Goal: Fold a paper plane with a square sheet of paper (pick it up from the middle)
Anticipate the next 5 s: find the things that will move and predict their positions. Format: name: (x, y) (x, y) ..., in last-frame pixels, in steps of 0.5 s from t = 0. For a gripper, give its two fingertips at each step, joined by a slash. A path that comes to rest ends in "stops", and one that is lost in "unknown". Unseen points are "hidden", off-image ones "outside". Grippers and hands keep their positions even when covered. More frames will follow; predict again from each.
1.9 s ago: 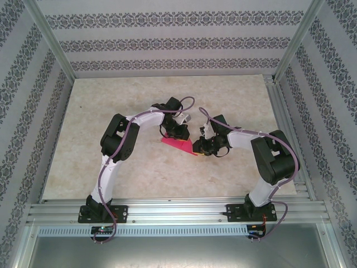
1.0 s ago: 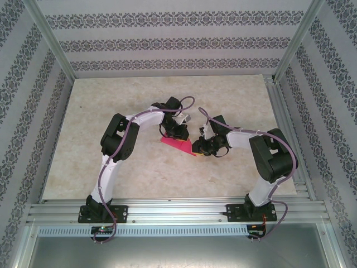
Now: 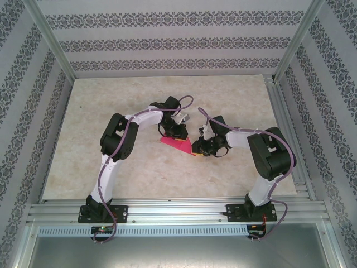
robot's left gripper: (184, 140)/(186, 140) (184, 140)/(185, 140) (184, 140)/(185, 140) (184, 140)/(185, 140) (184, 140)/(185, 140) (184, 140)/(185, 140) (183, 140)/(185, 140) (178, 140)/(181, 140) (177, 143)/(183, 142) (178, 143)/(183, 141) (179, 146)/(181, 145)
robot's right gripper: (191, 153)/(193, 154) (192, 153)/(193, 154) (193, 155)/(194, 155) (193, 152)/(195, 153) (189, 148)/(191, 149) (188, 142)/(190, 143) stops

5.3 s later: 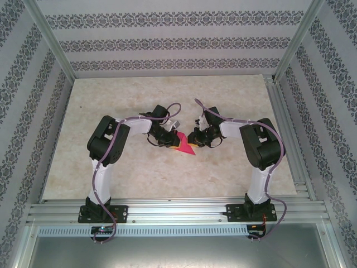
robot's right gripper: (187, 144)/(188, 145) (184, 137)/(186, 138) (183, 139)/(185, 140) (182, 135)/(183, 136) (181, 135)/(183, 136) (181, 131)/(182, 132) (182, 132)/(184, 133) (183, 132)/(185, 133) (183, 137)/(185, 138) (186, 145)/(188, 145) (188, 150)/(190, 151)

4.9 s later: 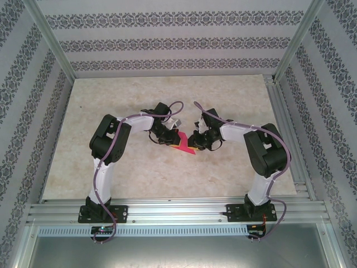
red folded paper sheet: (177, 140) (177, 140) (177, 140) (177, 140) (177, 140) (177, 140) (176, 139) (182, 131) (191, 119) hidden (175, 142)
robot's left gripper: (179, 146)/(179, 146) (179, 146)/(179, 146) (179, 146)/(179, 146) (179, 146)/(179, 146) (178, 141)/(182, 141) (173, 140)/(177, 140) (171, 141)/(174, 141) (164, 125)/(167, 125) (147, 118)/(150, 117) (135, 120)/(139, 118) (130, 124)/(134, 121)
robot's right gripper: (187, 147)/(189, 148) (188, 151)/(190, 152) (188, 152)/(190, 153) (189, 154)/(191, 155) (189, 142)/(193, 144) (187, 143)/(191, 144) (183, 145)/(185, 146) (187, 141)/(187, 141) (204, 122)/(204, 122) (186, 141)/(186, 141) (167, 161)/(173, 149)

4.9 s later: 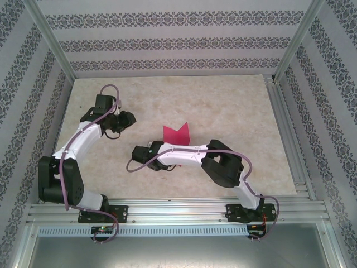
red folded paper sheet: (177, 142) (171, 144) stops
robot's left gripper: (130, 124)/(135, 121) (134, 125)/(139, 121) (146, 132)/(151, 129) (145, 133)/(151, 128) stops
robot's right gripper: (171, 157)/(174, 150) (178, 146)/(190, 141) (169, 156)/(178, 152) (166, 152)/(174, 148) (168, 152)/(172, 150) (167, 148)/(173, 146) (161, 148)/(171, 143) (165, 152)/(174, 148) (168, 155)/(175, 151) (173, 154)/(176, 153) (174, 152)/(175, 151)

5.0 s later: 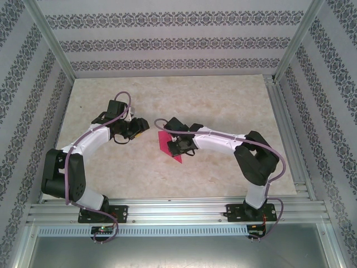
robot's left gripper: (142, 133)/(149, 128) (150, 135)/(156, 131) (155, 134)/(161, 130) (159, 136)/(165, 132) (164, 137)/(169, 135) (166, 135)/(170, 133) (168, 136)/(171, 134) (170, 136)/(173, 134) (171, 136)/(173, 134) (171, 136)/(174, 134) (171, 135)/(175, 132)

